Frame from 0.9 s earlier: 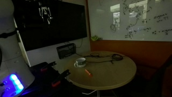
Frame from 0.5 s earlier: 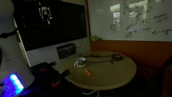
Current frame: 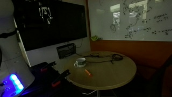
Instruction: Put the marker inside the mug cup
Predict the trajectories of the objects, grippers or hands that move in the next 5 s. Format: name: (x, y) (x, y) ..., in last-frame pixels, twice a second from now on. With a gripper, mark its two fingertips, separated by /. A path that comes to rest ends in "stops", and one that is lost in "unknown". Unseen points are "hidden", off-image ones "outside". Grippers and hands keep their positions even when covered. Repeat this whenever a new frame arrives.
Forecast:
gripper: (52, 22)/(46, 22) (65, 30)/(61, 30) (78, 43)/(76, 41) (83, 47)/(84, 44) (83, 47)/(84, 45) (84, 56)/(88, 53) (85, 66)/(90, 63) (88, 69)/(94, 66) (87, 71)/(93, 67) (85, 72)/(90, 69) (88, 72)/(90, 71)

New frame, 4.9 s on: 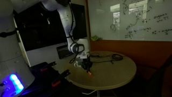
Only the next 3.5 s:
orange marker: (89, 72) (90, 70) (88, 64) (85, 58) (82, 56) (80, 55) (79, 58) (80, 60)
gripper: (88, 72)/(90, 71) (89, 70)/(90, 69) (89, 60)/(90, 60) (84, 57)/(85, 56) (81, 54)/(82, 54) (78, 55)/(79, 54) (78, 58)/(80, 57) (79, 57)/(82, 55)

